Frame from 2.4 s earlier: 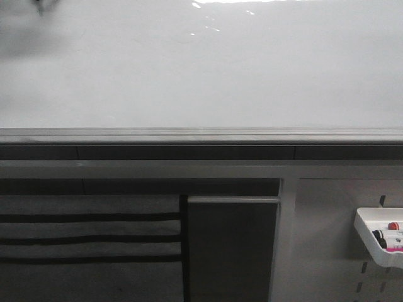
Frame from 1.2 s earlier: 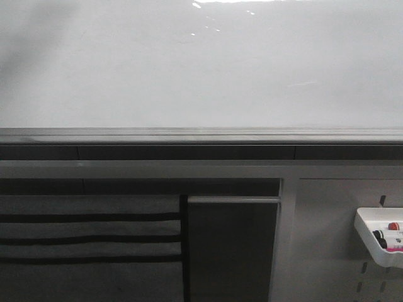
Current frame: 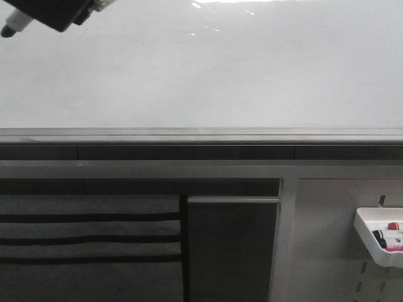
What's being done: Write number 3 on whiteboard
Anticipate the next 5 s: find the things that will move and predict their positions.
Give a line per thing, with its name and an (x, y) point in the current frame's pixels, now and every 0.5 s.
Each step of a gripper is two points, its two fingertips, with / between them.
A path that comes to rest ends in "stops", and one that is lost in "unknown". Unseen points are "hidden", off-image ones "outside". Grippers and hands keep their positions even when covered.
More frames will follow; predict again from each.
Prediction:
black marker with taped red magnet: (54, 3) (54, 3) (55, 4) (137, 8) (239, 13) (341, 19) (285, 24) (239, 31) (245, 60) (232, 98) (223, 34)
right gripper: outside outside outside outside outside (368, 9)/(384, 17) (304, 13)/(319, 19) (250, 19)/(266, 23) (258, 45)/(274, 49) (243, 86)/(258, 89) (242, 14)/(259, 22)

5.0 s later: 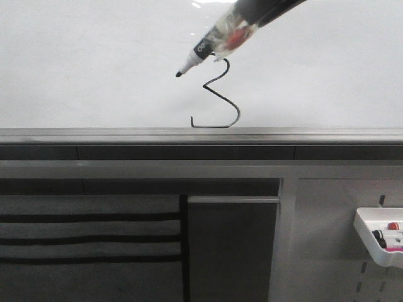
black marker with taped red magnet: (223, 34) (232, 21) (241, 8) (242, 4) (228, 8) (160, 22) (88, 37) (78, 39) stops
left gripper: outside outside (241, 31)/(251, 14) (236, 27)/(247, 10) (215, 35)/(225, 17) (143, 55)/(148, 37) (81, 68)/(78, 55) (78, 72)/(74, 58) (83, 74)/(77, 59) outside outside

